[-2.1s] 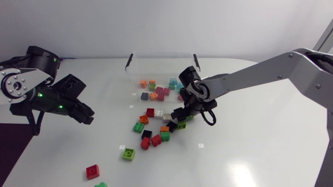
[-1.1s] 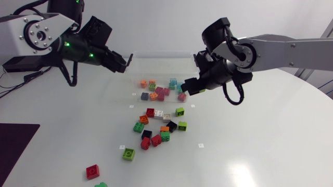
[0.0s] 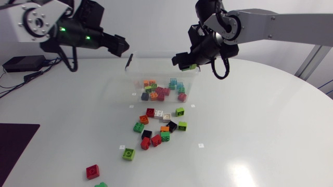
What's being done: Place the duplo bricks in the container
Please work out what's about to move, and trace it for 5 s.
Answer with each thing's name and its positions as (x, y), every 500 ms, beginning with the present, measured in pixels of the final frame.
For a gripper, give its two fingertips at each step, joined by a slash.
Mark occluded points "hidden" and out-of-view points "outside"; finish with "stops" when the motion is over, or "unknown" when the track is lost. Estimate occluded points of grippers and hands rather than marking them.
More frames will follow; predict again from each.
long lime green brick: (189, 66) (183, 63) (175, 74) (168, 95) stops
red brick: (93, 172) (93, 172) (93, 172) (93, 172) (93, 172) (91, 168) (98, 143) (112, 111) (128, 83) (139, 62) (142, 82)
lime green brick: (182, 126) (182, 126) (182, 126) (182, 126) (182, 126) (182, 126) (182, 126) (182, 126) (183, 124) (190, 116) (193, 87)
robot's left gripper: (112, 43)/(131, 51) (90, 88)/(106, 104) (87, 127)/(97, 149) (86, 154)/(90, 181) (93, 158)/(96, 183) (95, 166)/(96, 174) (99, 147)/(101, 155) (113, 112)/(117, 119) (128, 82)/(133, 87) (138, 62)/(144, 65) (138, 58)/(150, 65)
robot's right gripper: (179, 69)/(193, 66) (174, 63)/(187, 60) (167, 61)/(185, 57) (182, 56)/(204, 52) (191, 89)/(213, 82) (186, 123)/(199, 108) (182, 137)/(190, 121) (180, 135)/(186, 123) (183, 131)/(185, 126) (190, 122)/(192, 117) (192, 95)/(195, 91)

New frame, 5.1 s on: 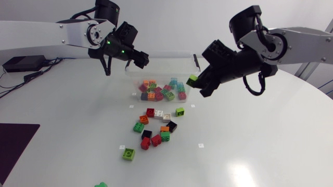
red brick: (143, 88) (143, 95) stops
lime green brick: (193, 81) (184, 57) (180, 59) (176, 61) (176, 66) (179, 73) (181, 80) stops
green brick: (101, 186) (101, 186) (101, 186) (101, 186) (101, 185) (101, 184) (101, 183) (100, 161) (98, 134) (97, 112) (97, 99)
robot's left gripper: (135, 57)/(149, 64) (112, 62)/(127, 77) (106, 116)/(113, 138) (102, 149)/(101, 178) (100, 172)/outside (99, 177)/outside (99, 183)/outside (98, 163)/(100, 169) (97, 134)/(99, 139) (96, 112)/(99, 116) (96, 99)/(100, 104)
robot's right gripper: (191, 88)/(194, 84) (183, 64)/(187, 61) (178, 60)/(182, 58) (175, 54)/(180, 52) (173, 59)/(188, 53) (180, 79)/(199, 68) (171, 138)/(186, 116) (159, 180)/(169, 153) outside/(150, 164) outside/(142, 178) outside/(140, 186)

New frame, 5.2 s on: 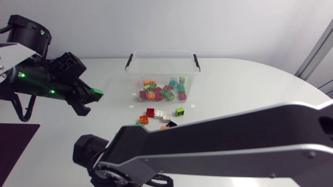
green brick: (96, 94) (98, 89) (104, 88) (108, 85) (121, 69) (135, 59) (146, 76) (155, 90) stops
orange brick: hidden hidden hidden hidden (156, 182) hidden hidden (178, 71) (175, 61) (172, 57) (173, 75)
robot's left gripper: (96, 96)/(100, 101) (98, 91)/(101, 95) (105, 91)/(108, 96) (106, 89)/(110, 94) (122, 73)/(126, 77) (136, 58)/(140, 61) (138, 57)/(150, 63) (120, 61)/(135, 78) (126, 107)/(131, 131) (129, 134)/(125, 160) (130, 147)/(123, 170)
robot's right gripper: outside/(137, 186) outside outside outside (154, 175)/(160, 165) (170, 135)/(177, 129) (180, 100)/(187, 97) (175, 73)/(182, 71) (170, 60)/(177, 59) (165, 56)/(176, 54) (167, 64)/(185, 59)

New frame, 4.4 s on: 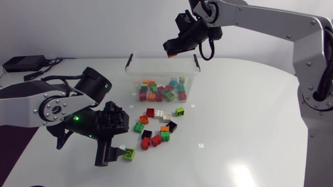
orange brick: (172, 53) (173, 71) (174, 90) stops
lime green brick: (129, 154) (129, 154) (129, 154) (126, 154) (127, 137) (130, 107) (135, 79) (140, 58) (144, 63) (144, 87) (144, 87)
lime green brick: (180, 112) (180, 112) (180, 112) (180, 112) (180, 112) (181, 112) (186, 106) (193, 97) (192, 80) (186, 53) (176, 54)
robot's left gripper: (128, 131)/(126, 157) (131, 145)/(123, 169) (129, 151)/(123, 168) (127, 157)/(124, 166) (125, 137)/(124, 146) (130, 109)/(131, 117) (132, 72)/(137, 79) (139, 59)/(144, 64) (138, 58)/(150, 66) (121, 52)/(138, 67) (122, 92)/(131, 111)
robot's right gripper: (167, 56)/(175, 54) (166, 62)/(183, 58) (178, 93)/(197, 85) (176, 115)/(194, 108) (174, 113)/(190, 107) (176, 114)/(187, 111) (180, 116)/(187, 113) (188, 99)/(196, 97) (187, 82)/(195, 81) (179, 54)/(188, 53) (170, 55)/(177, 54)

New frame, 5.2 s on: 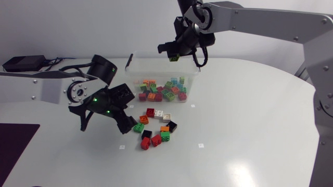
lime green brick: (174, 57) (161, 87) stops
green brick: (138, 127) (138, 127) (138, 127) (139, 126) hidden hidden hidden (141, 77) (143, 66) (144, 55) (143, 90)
black brick: (172, 126) (172, 126) (172, 126) (172, 126) (172, 126) (172, 126) (171, 126) (171, 126) (180, 106) (188, 77) (186, 54)
robot's left gripper: (127, 109)/(136, 127) (128, 112)/(143, 124) (128, 123)/(143, 133) (132, 126)/(144, 133) (134, 126)/(140, 129) (130, 112)/(136, 117) (129, 104)/(134, 110) (136, 85)/(142, 90) (142, 63)/(148, 68) (140, 56)/(147, 60) (124, 51)/(142, 60)
robot's right gripper: (169, 59)/(177, 58) (164, 61)/(182, 59) (177, 69)/(198, 65) (187, 103)/(207, 95) (179, 129)/(194, 117) (170, 135)/(182, 122) (170, 132)/(178, 123) (171, 133)/(175, 128) (181, 116)/(187, 111) (186, 84)/(192, 81) (182, 60)/(189, 58)

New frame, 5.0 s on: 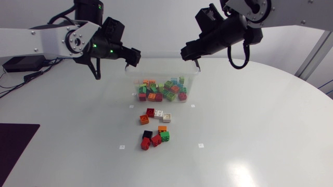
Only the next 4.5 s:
black brick: (186, 54) (177, 54) (177, 76) (176, 94) (176, 94) (176, 94) (176, 94) hidden hidden hidden
red brick: (146, 143) (146, 143) (146, 143) (146, 143) hidden hidden (133, 133) (124, 120) (115, 108) (113, 101)
green brick: (165, 136) (165, 136) (165, 136) (165, 136) (165, 136) (165, 136) (165, 136) (165, 135) (165, 135) (169, 131)
robot's left gripper: (124, 51)/(142, 60) (121, 72)/(137, 86) (130, 110)/(141, 128) (135, 131)/(146, 145) (139, 141)/(147, 152) (140, 142)/(144, 146) (131, 142)/(134, 146) (117, 124)/(121, 128) (112, 114)/(116, 118) (110, 107)/(115, 111)
robot's right gripper: (182, 60)/(189, 58) (177, 61)/(183, 59) (174, 62)/(189, 58) (181, 61)/(199, 56) (187, 93)/(206, 85) (179, 128)/(196, 116) (169, 140)/(185, 128) (162, 140)/(178, 128) (160, 141)/(176, 130) (169, 135)/(181, 128)

